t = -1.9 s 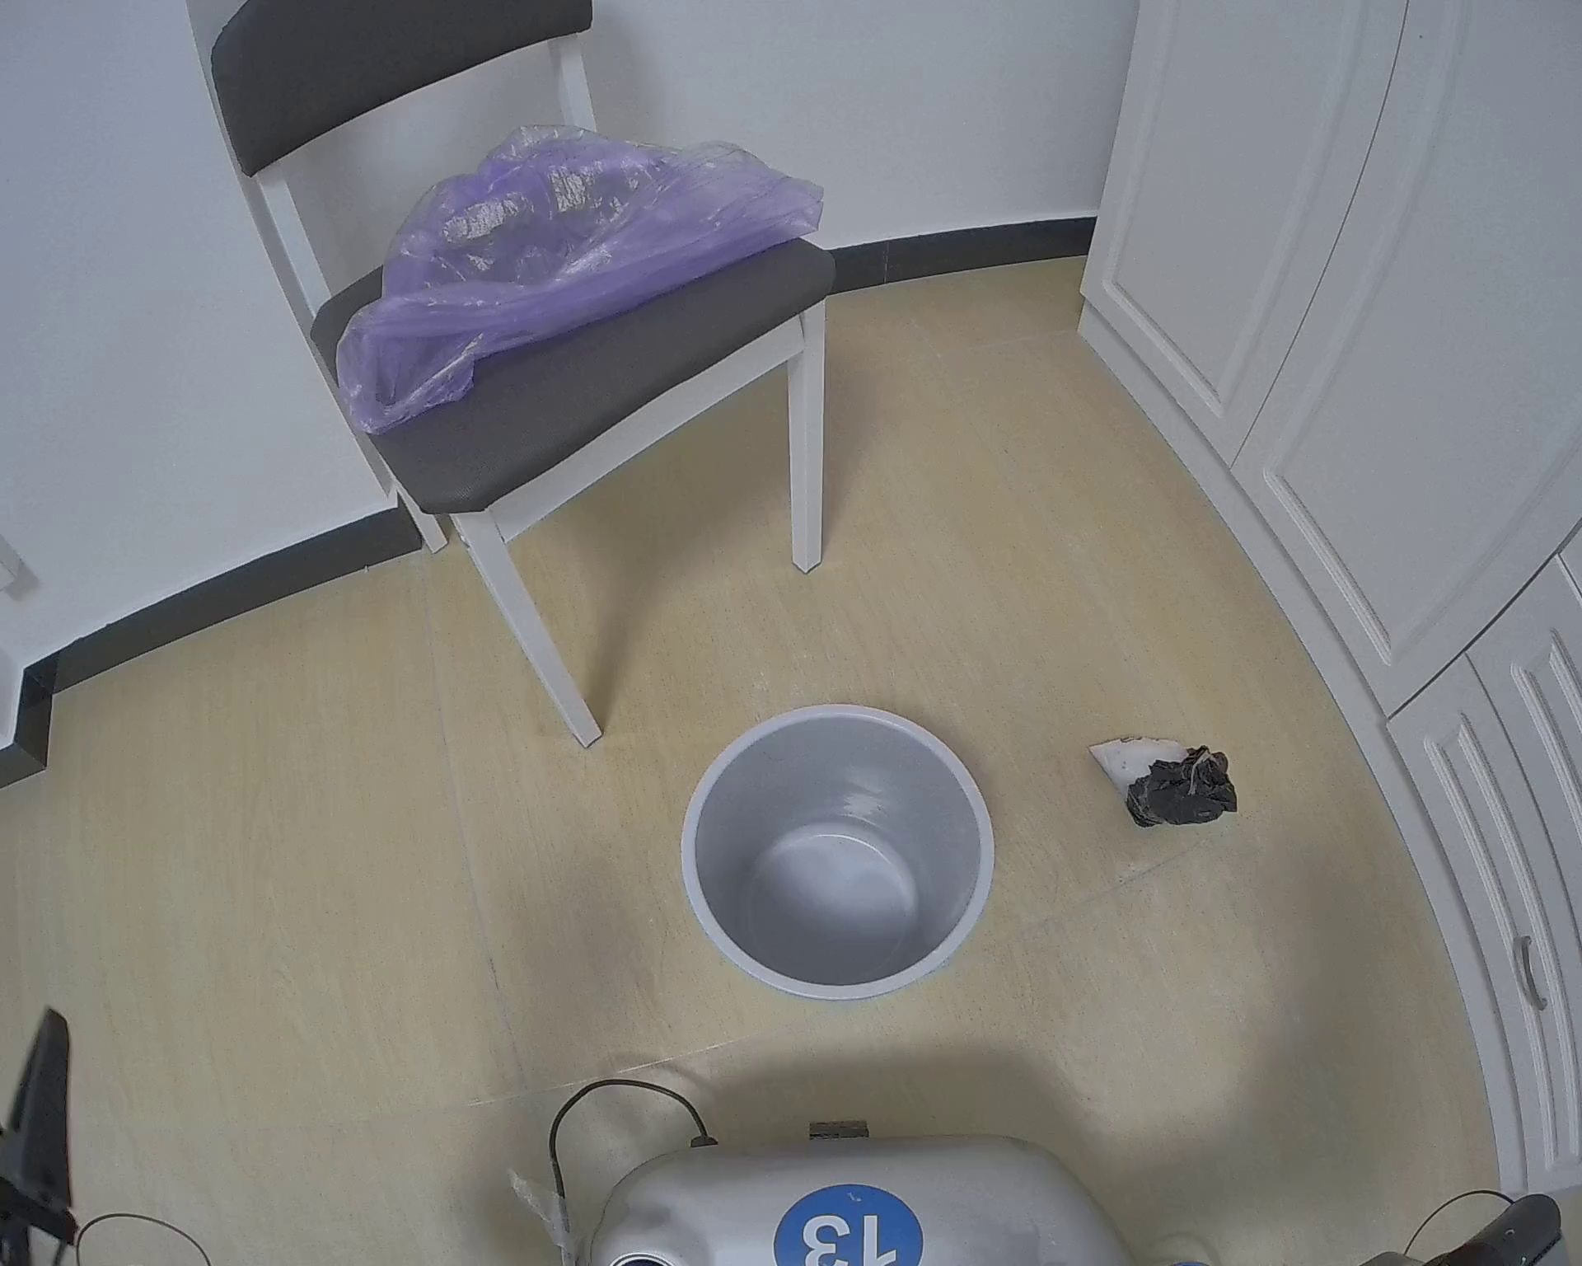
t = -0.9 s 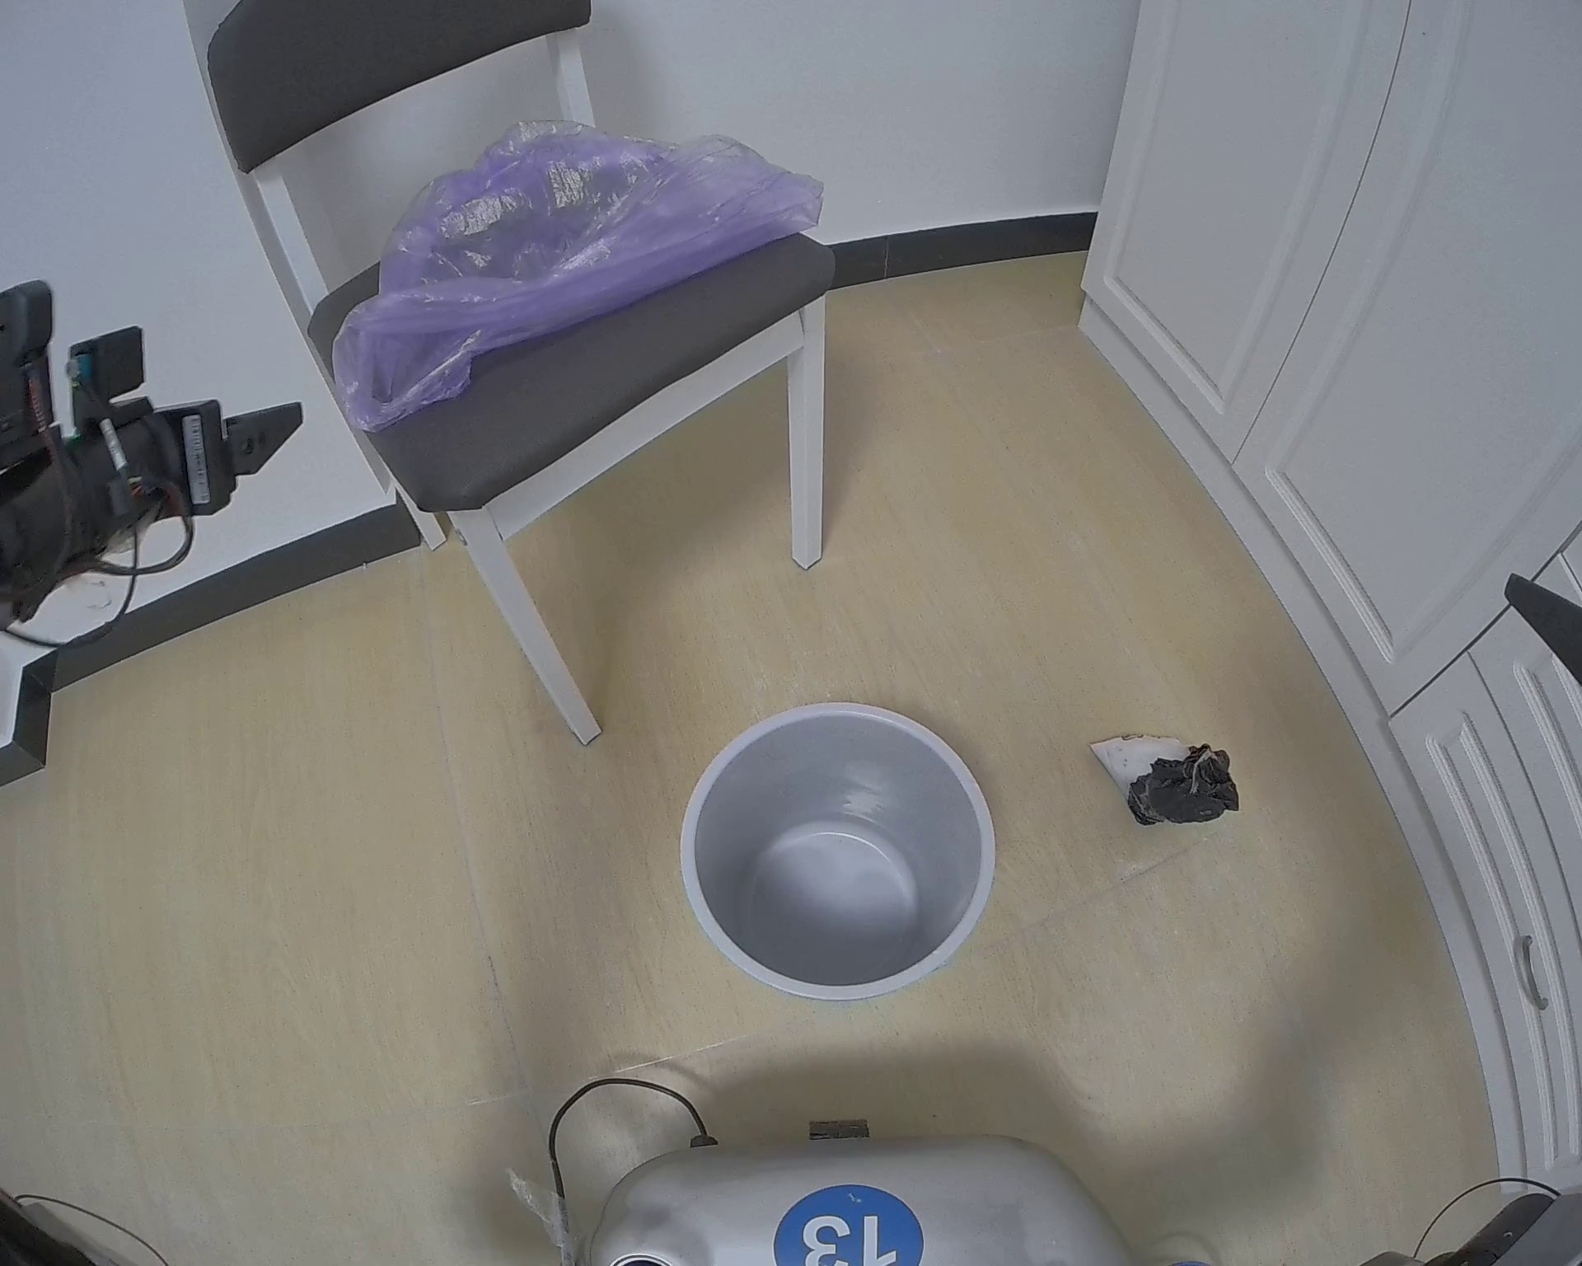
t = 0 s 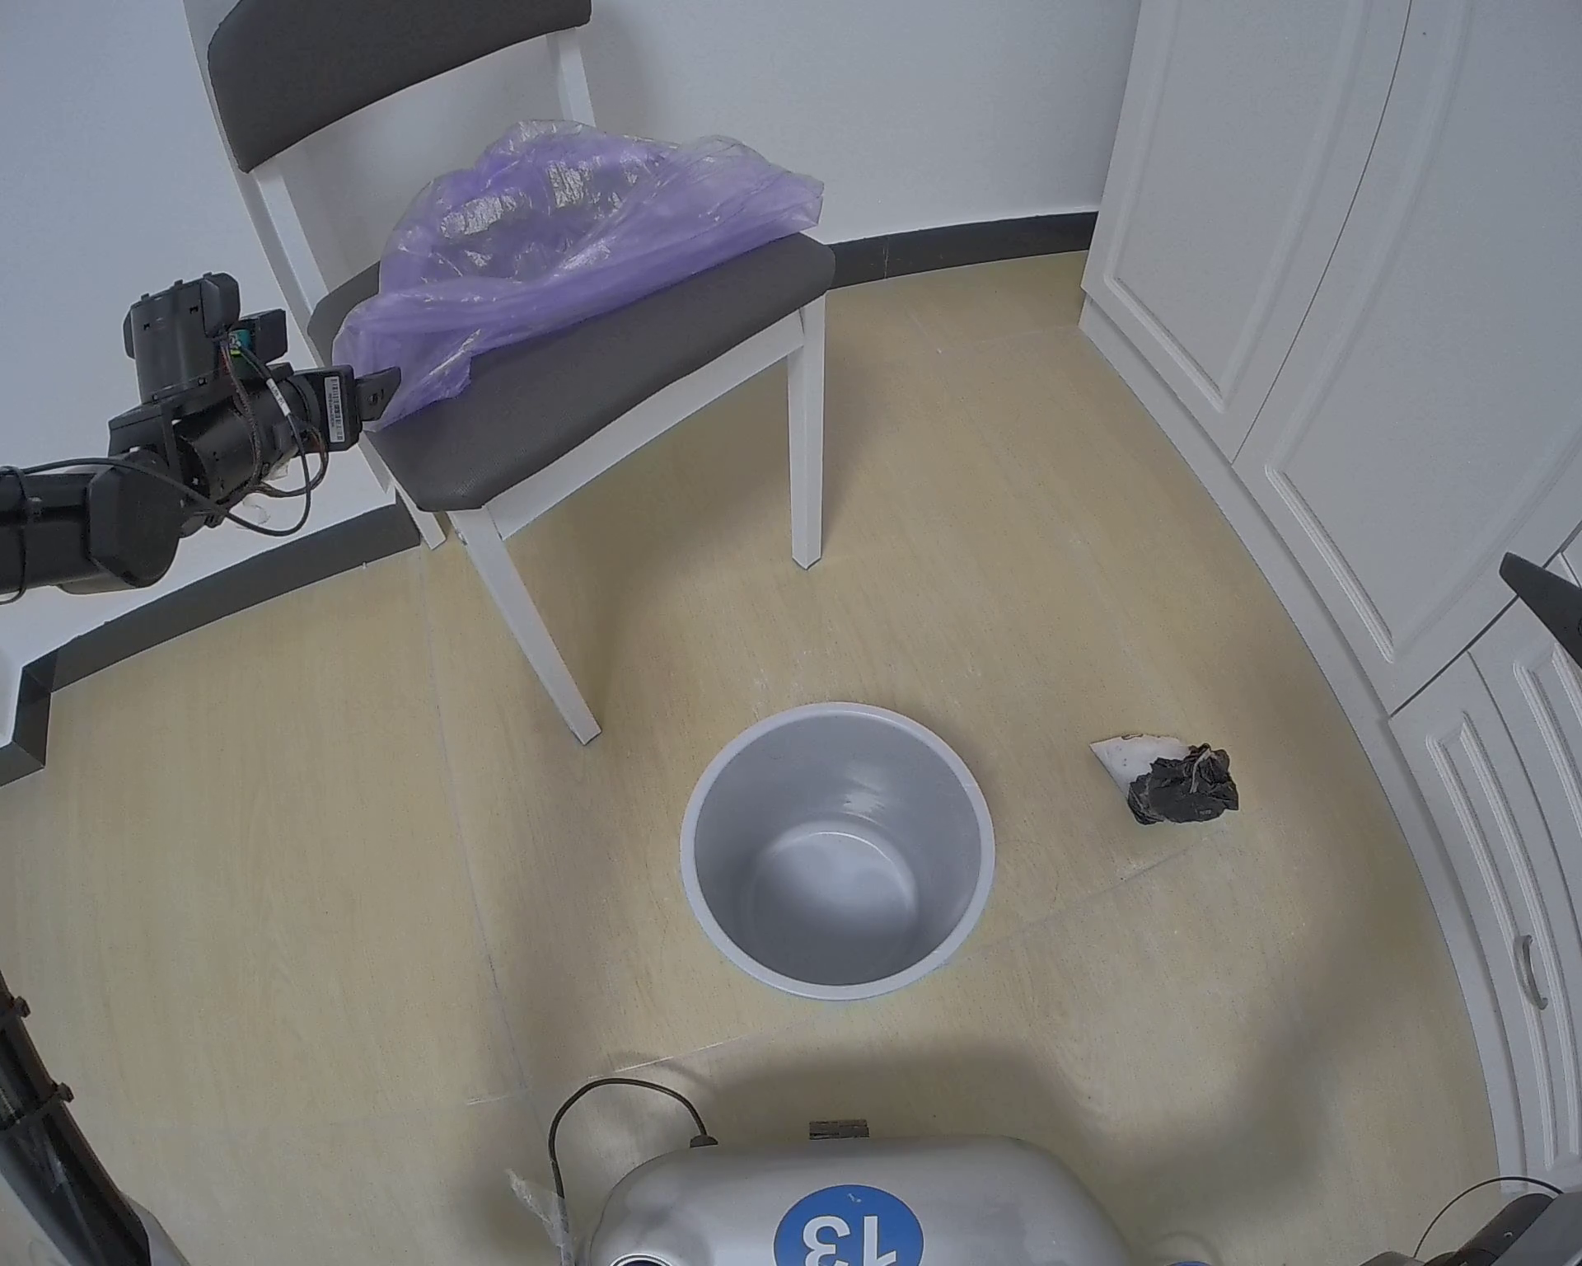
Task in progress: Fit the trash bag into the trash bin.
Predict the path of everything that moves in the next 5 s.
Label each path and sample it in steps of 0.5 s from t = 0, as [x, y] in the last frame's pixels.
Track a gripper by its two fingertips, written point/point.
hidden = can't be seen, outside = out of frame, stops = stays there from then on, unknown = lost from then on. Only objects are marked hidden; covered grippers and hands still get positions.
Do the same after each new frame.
purple plastic trash bag: [559, 252] [559, 252] [559, 250] [546, 255] [475, 274] [485, 315] [527, 346] [603, 348] [705, 323] [782, 325] [797, 340]
robot's left gripper: [290, 389]/[396, 380] [331, 374]/[374, 369] [343, 341]/[348, 341] [346, 235]/[352, 235] [269, 149]/[275, 148] [306, 5]/[314, 4] outside outside outside outside outside
robot's right gripper: [1517, 555]/[1574, 601] [1516, 532]/[1573, 584] [1503, 550]/[1559, 594] [1498, 584]/[1559, 610] [1505, 645]/[1562, 642] [1459, 701]/[1516, 674] [1303, 736]/[1371, 731] [1135, 846]/[1230, 823] [1096, 825]/[1192, 816] [1102, 760]/[1195, 776] [1080, 733]/[1168, 767]

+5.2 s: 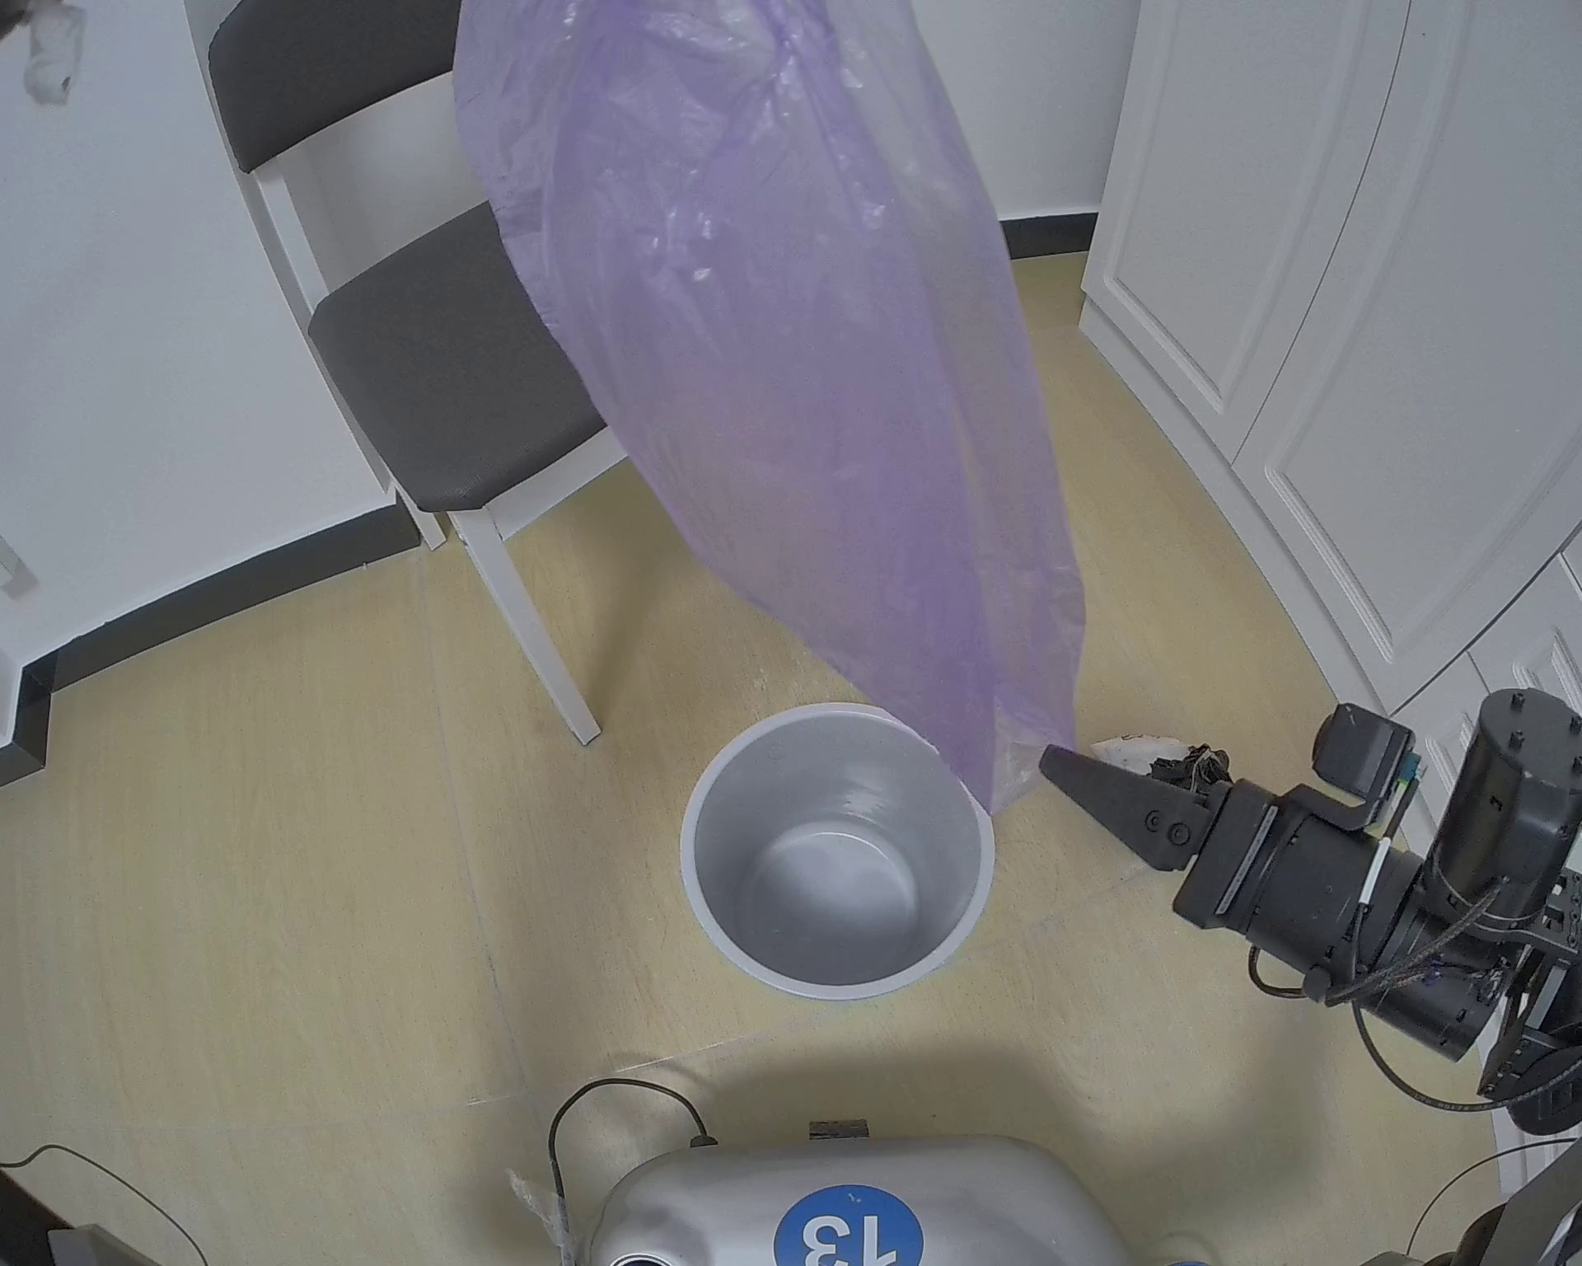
purple plastic trash bag: [791, 344] [761, 349] [789, 349] [817, 349] [845, 349] [771, 497] [769, 727] [863, 804] [872, 874] [881, 944] [901, 969]
robot's left gripper: outside outside outside outside outside [500, 231]/[510, 235] [417, 568]/[424, 573] [624, 603]/[632, 608] [785, 727]/[795, 731] [572, 911]/[580, 918] [514, 941]/[521, 948]
robot's right gripper: [1050, 763]/[1140, 797] [1024, 727]/[1108, 774] [969, 722]/[1060, 767] [954, 697]/[1043, 740] [1000, 719]/[1005, 721] [1106, 774]/[1111, 775] [1179, 828]/[1184, 826] [1152, 688]/[1158, 685] [1062, 743]/[1069, 738] [1190, 860]/[1196, 855] [1260, 962]/[1266, 956]

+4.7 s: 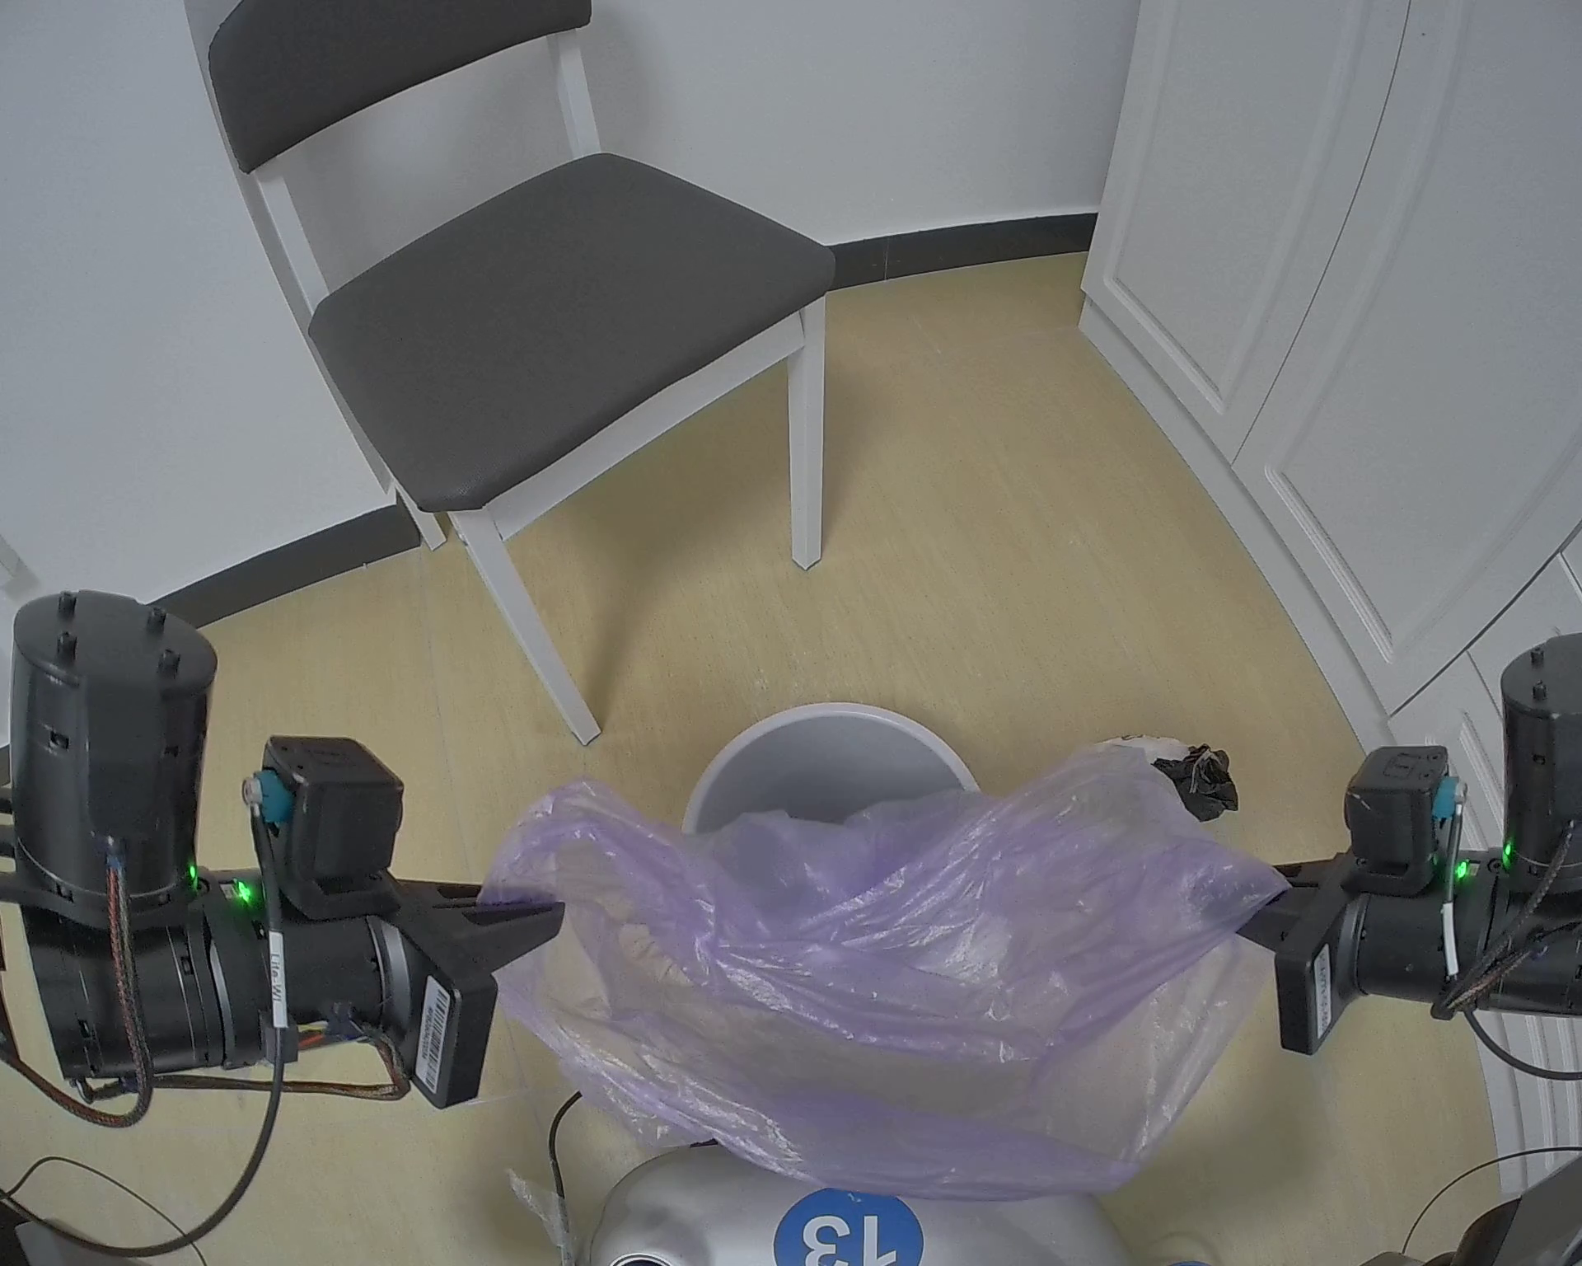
purple plastic trash bag: [885, 972] [912, 968] [938, 964] [954, 928] [917, 941] [879, 945] [860, 913] [849, 890] [847, 899] [839, 907] [835, 920]
robot's left gripper: [548, 924]/[556, 931] [500, 957]/[507, 964] [533, 897]/[541, 903] [750, 865]/[758, 872] [724, 898]/[731, 904] [690, 804]/[697, 807] [672, 759]/[679, 760] [646, 786]/[652, 788] [601, 858]/[607, 860] [611, 822]/[617, 824] [613, 857]/[618, 858]
robot's right gripper: [1208, 899]/[1213, 893] [1290, 970]/[1295, 963] [1311, 910]/[1316, 903] [1191, 832]/[1196, 823] [1055, 874]/[1061, 867] [1056, 856]/[1061, 851] [1013, 795]/[1018, 792] [1068, 856]/[1074, 853] [1104, 889]/[1110, 886] [1054, 859]/[1060, 856] [1058, 855]/[1064, 853]

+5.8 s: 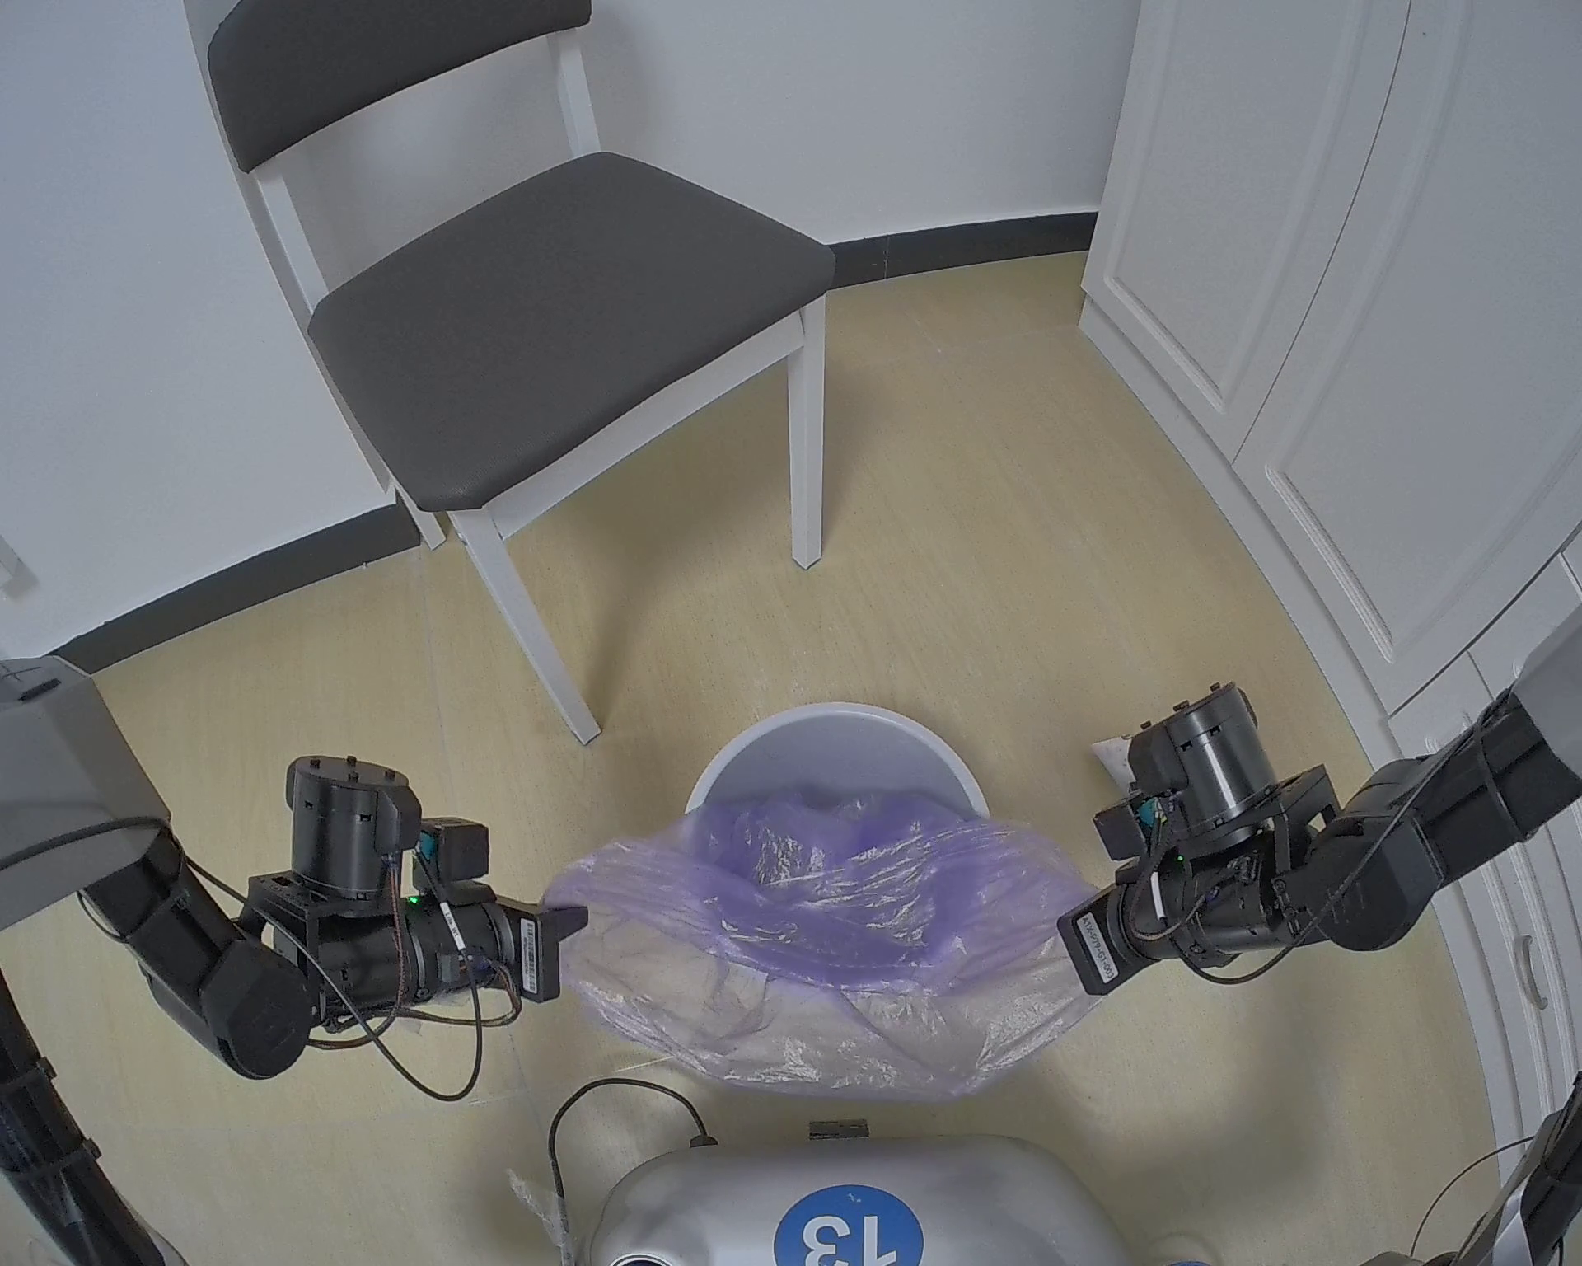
robot's left gripper: [583, 911]/[588, 913] [591, 878]/[595, 880] [594, 862]/[598, 863] [591, 870]/[595, 871] [594, 873]/[599, 874] [600, 874]/[605, 875] [598, 877]/[605, 879] [553, 867]/[655, 896] stops
robot's right gripper: [1073, 919]/[1078, 916] [1054, 869]/[1059, 867] [1040, 927]/[1081, 905] [1050, 969]/[1151, 890] [1095, 865]/[1202, 783] [968, 756]/[1094, 675] [848, 916]/[951, 805] [794, 984]/[886, 878] [780, 996]/[870, 894] stops

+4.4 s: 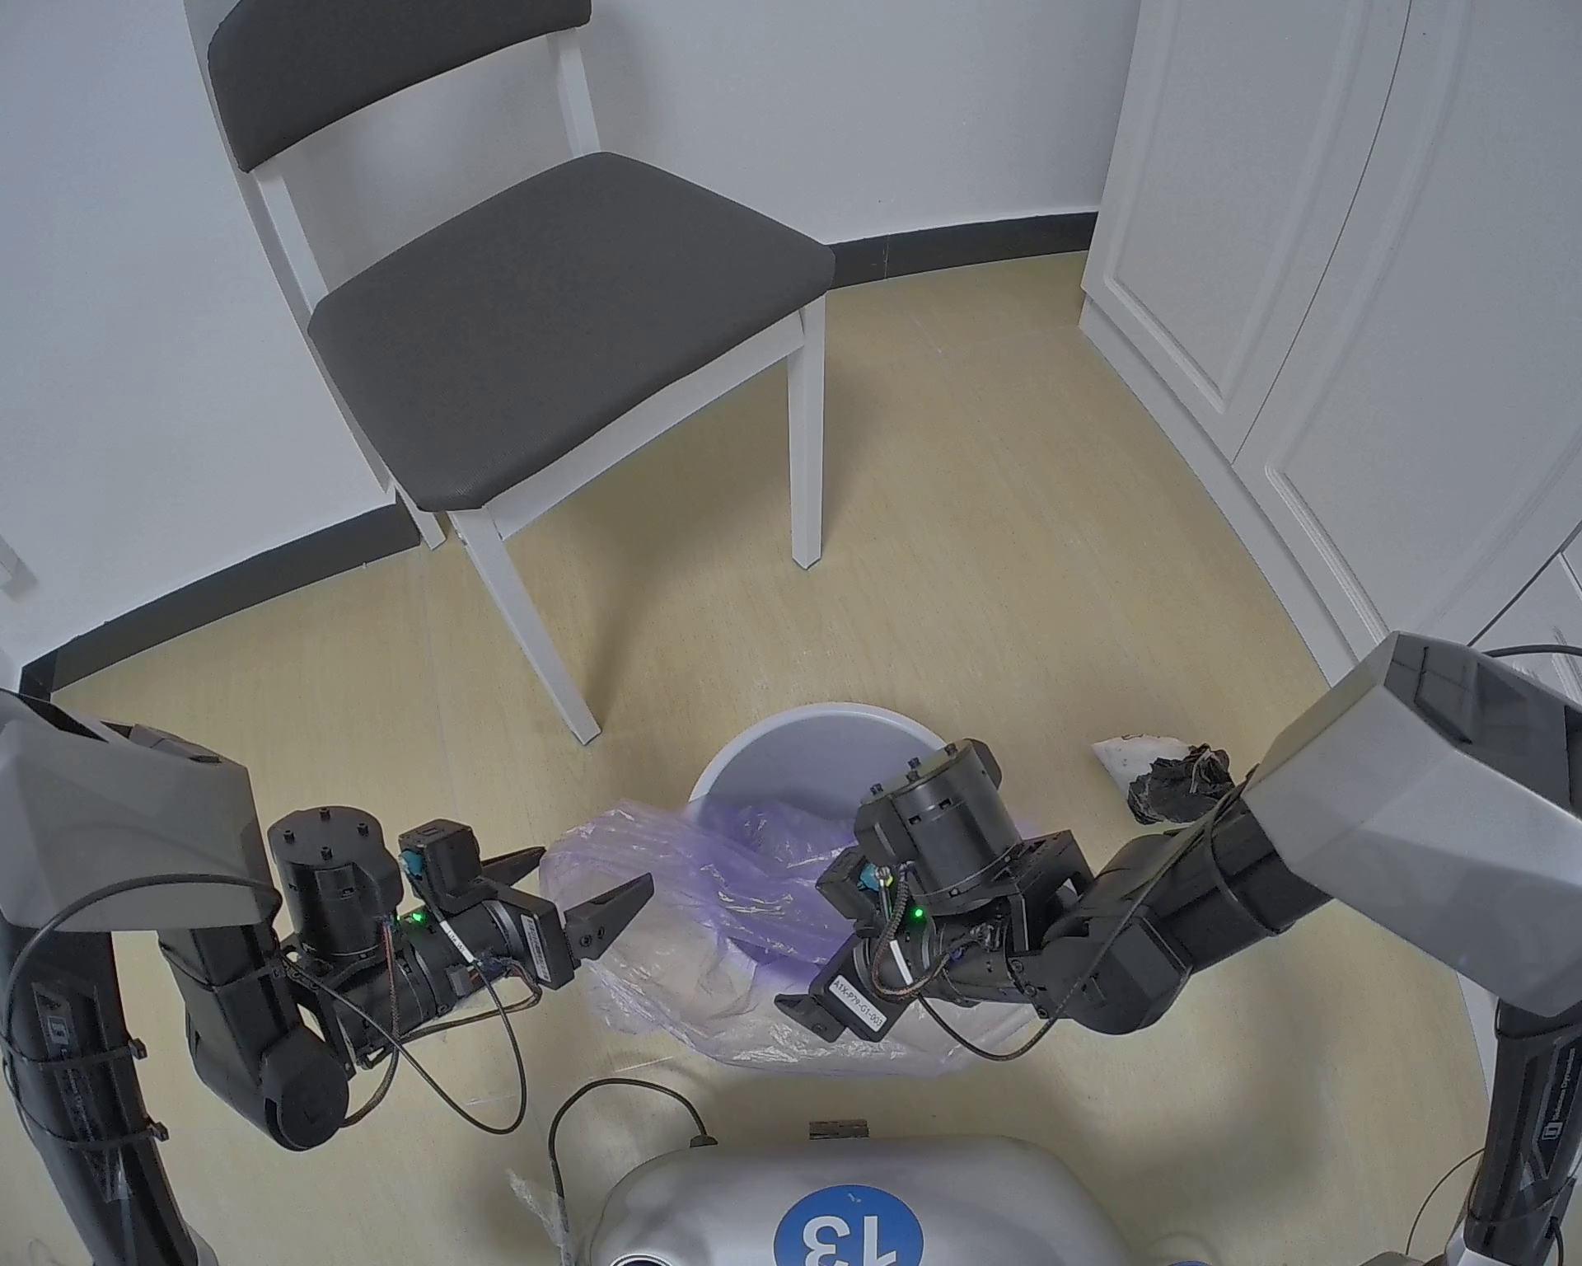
purple plastic trash bag: [826, 932] [826, 932] [825, 932] [824, 932] [826, 930] [833, 907] [840, 878] [838, 852] [832, 856] [826, 871] [826, 873]
robot's left gripper: [548, 860]/[651, 892] [548, 859]/[650, 892] [546, 858]/[649, 890] [543, 855]/[645, 887] [538, 853]/[640, 884] [535, 852]/[636, 882] [524, 847]/[625, 876] [519, 842]/[620, 872] [514, 835]/[616, 863] [515, 836]/[617, 866] [527, 837]/[630, 871]
robot's right gripper: [782, 998]/[872, 895] [783, 999]/[872, 896] [762, 978]/[853, 878] [765, 970]/[853, 875] [807, 901]/[814, 894] [826, 815]/[831, 810] [844, 702]/[849, 698] [851, 679]/[855, 676] [794, 710]/[890, 645] [845, 793]/[944, 707] [898, 798]/[1007, 705]

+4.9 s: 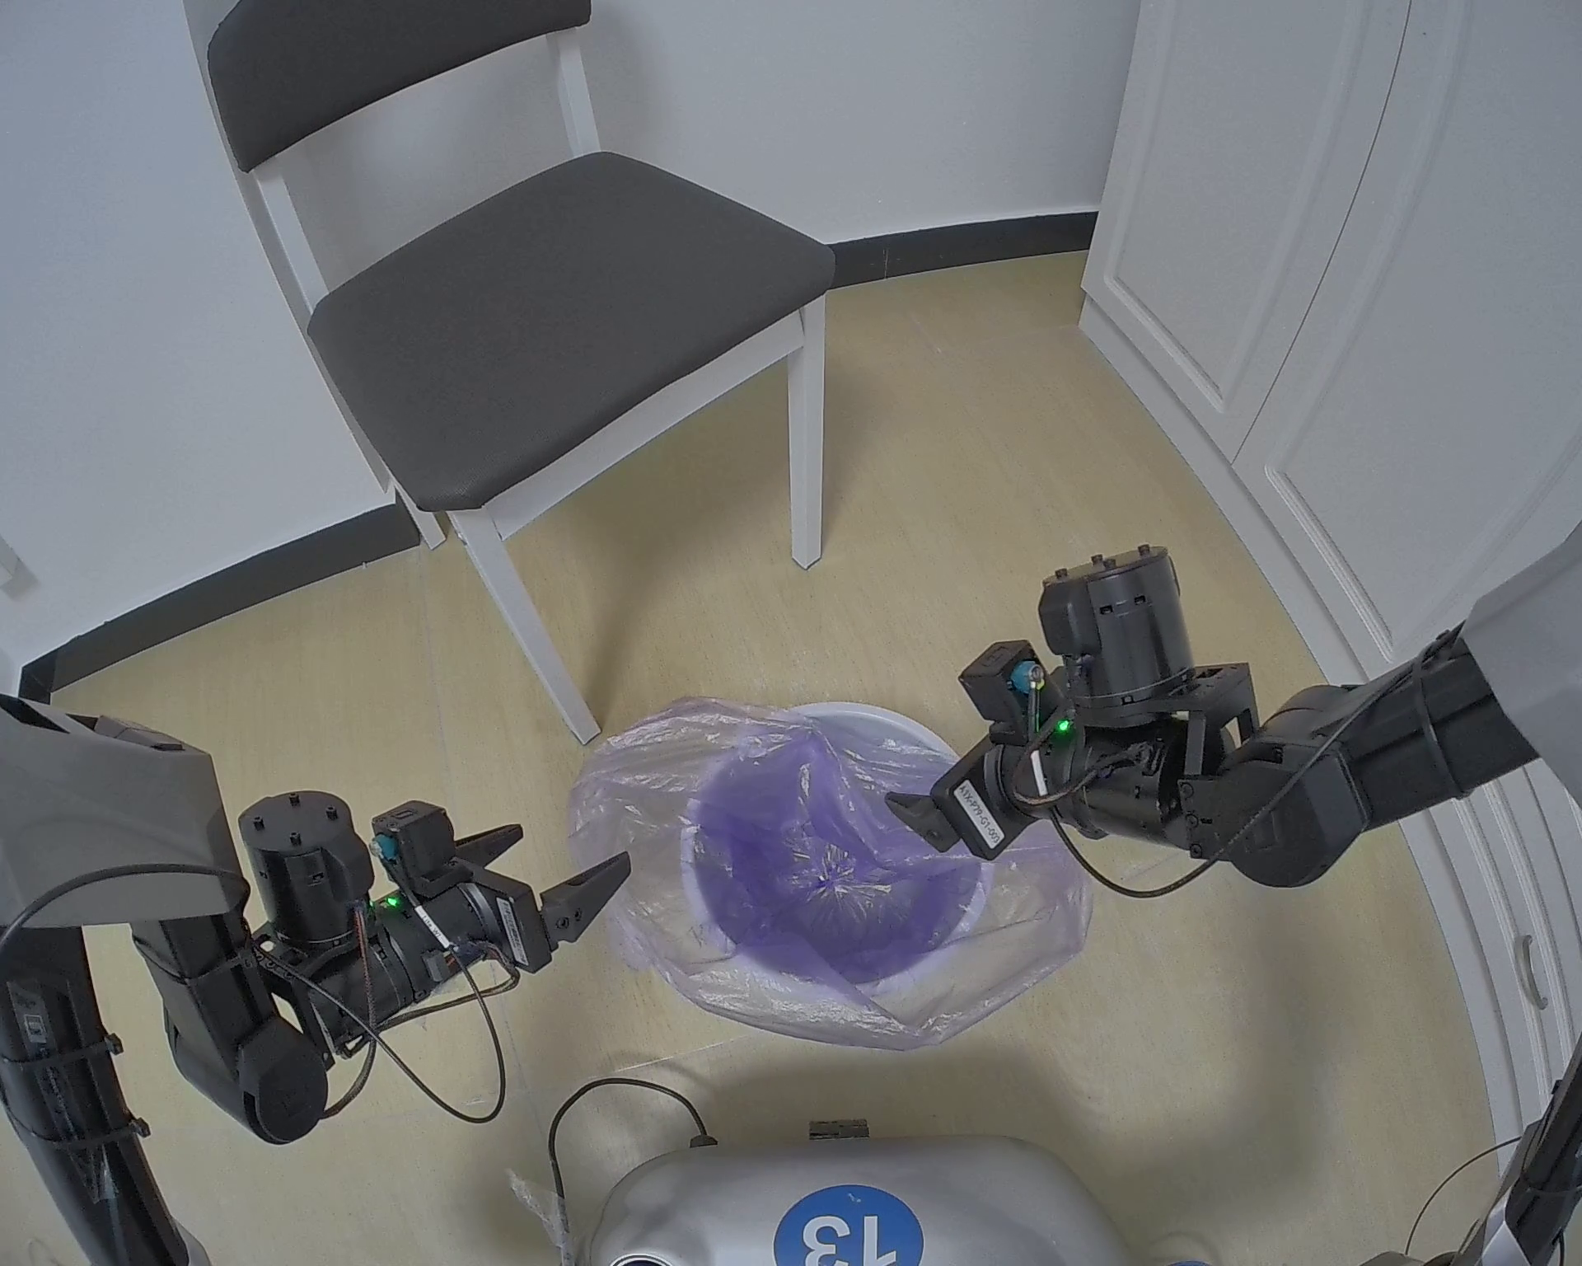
purple plastic trash bag: [826, 873] [826, 873] [826, 873] [826, 873] [826, 873] [826, 873] [826, 873] [826, 873] [833, 863] [841, 842] [846, 838]
robot's left gripper: [525, 837]/[629, 870] [513, 875]/[617, 909] [503, 859]/[609, 895] [514, 866]/[620, 905] [519, 871]/[626, 912] [511, 870]/[620, 917] [555, 849]/[663, 899] [562, 814]/[671, 863] [587, 806]/[693, 852] [601, 757]/[706, 798] [608, 743]/[709, 779]
robot's right gripper: [898, 795]/[1006, 702] [886, 852]/[992, 750] [877, 871]/[981, 761] [895, 879]/[997, 770] [923, 883]/[1026, 769] [947, 891]/[1037, 760] [897, 891]/[977, 764] [860, 868]/[911, 790] [914, 779]/[917, 774] [945, 711]/[949, 707] [959, 689]/[963, 685]

